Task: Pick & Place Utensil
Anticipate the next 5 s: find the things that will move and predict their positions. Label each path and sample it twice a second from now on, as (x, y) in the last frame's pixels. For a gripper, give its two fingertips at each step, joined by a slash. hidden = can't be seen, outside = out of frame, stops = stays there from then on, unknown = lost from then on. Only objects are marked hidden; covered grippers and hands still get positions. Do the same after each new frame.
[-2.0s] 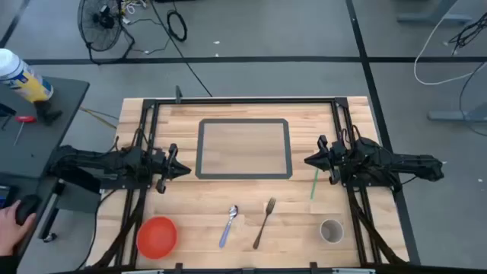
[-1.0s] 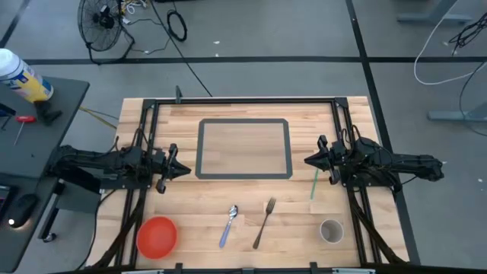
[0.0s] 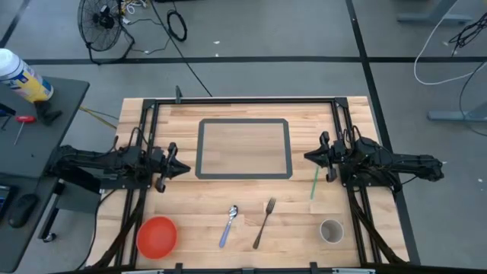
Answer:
robot's left gripper: (190, 169)/(190, 170) (188, 165)/(187, 167) (188, 161)/(188, 162) (189, 155)/(188, 156) (189, 153)/(189, 154) (189, 156)/(189, 158) (188, 150)/(188, 151) stops
robot's right gripper: (304, 156)/(304, 155) (309, 148)/(309, 146) (314, 152)/(313, 151) (297, 161)/(296, 159) (292, 182)/(290, 174) (312, 214)/(312, 206) (335, 216)/(335, 208) (332, 222)/(332, 214) (328, 227)/(327, 220) (325, 227)/(325, 227) (311, 206)/(311, 206)

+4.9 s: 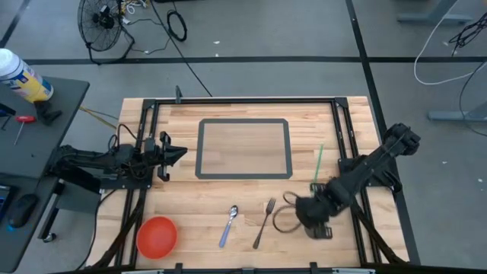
grey cup: hidden (294, 169) (283, 129) (282, 123) (281, 120) stops
robot's right gripper: (314, 217)/(314, 217) (294, 158)/(295, 158) (286, 122)/(287, 122) (287, 114)/(287, 113) (285, 111)/(285, 111) (285, 117)/(286, 116) (285, 114)/(286, 114) (289, 115)/(289, 115) (291, 117)/(291, 117) (285, 113)/(286, 113) (286, 116)/(287, 115)

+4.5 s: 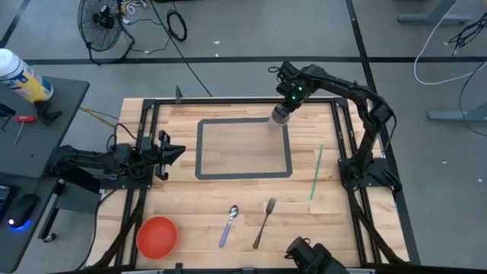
robot's right gripper: (285, 113)/(286, 113) (286, 116)/(287, 115) (289, 110)/(293, 106) (290, 143)/(292, 138) (282, 160)/(283, 156) (285, 165)/(286, 161) (287, 166)/(288, 162) (287, 170)/(288, 167) (297, 168)/(298, 164) (318, 177)/(323, 175) (316, 168)/(323, 167)

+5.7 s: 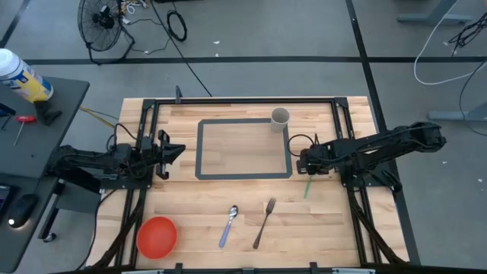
green straw: (312, 172) (312, 172) (312, 172) (312, 172) (312, 172) (313, 176) (314, 179) (315, 182) (313, 181) (301, 174) (292, 137)
robot's right gripper: (309, 172)/(313, 172) (316, 166)/(320, 166) (318, 150)/(322, 151) (316, 150)/(320, 151) (315, 152)/(318, 153) (315, 154)/(316, 154) (313, 156)/(314, 156) (311, 160)/(311, 160) (308, 160)/(309, 160) (289, 152)/(290, 152) (287, 115)/(288, 114)

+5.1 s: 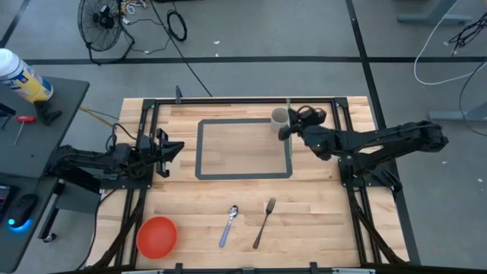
green straw: (290, 128) (291, 104) (288, 95) (283, 102) (283, 108) (282, 114) stops
robot's left gripper: (184, 143)/(184, 144) (186, 145)/(187, 146) (186, 145)/(187, 146) (186, 145)/(187, 146) (186, 144)/(186, 145) (182, 151)/(181, 153) (187, 180)/(186, 181) (199, 211)/(199, 212) (162, 221)/(163, 222) (148, 215)/(153, 221) (151, 216)/(156, 224)
robot's right gripper: (288, 109)/(289, 109) (296, 84)/(297, 84) (292, 75)/(292, 75) (281, 87)/(282, 87) (276, 97)/(283, 92) (278, 131)/(283, 122) (272, 170)/(275, 161) stops

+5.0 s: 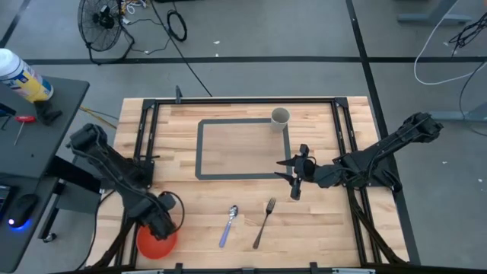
red bowl: (157, 237) (158, 240) (162, 241) (179, 237) (214, 192) (231, 162) (241, 143) (240, 143) (241, 143) stops
robot's left gripper: (151, 216)/(156, 224) (152, 222)/(156, 230) (154, 223)/(156, 227) (169, 224)/(169, 225) (206, 183)/(206, 184) (224, 146)/(224, 146) (230, 135)/(230, 136) (227, 137)/(228, 137) (230, 138)/(231, 138) stops
robot's right gripper: (274, 173)/(276, 163) (274, 173)/(276, 164) (274, 173)/(276, 164) (274, 176)/(275, 166) (279, 181)/(281, 172) stops

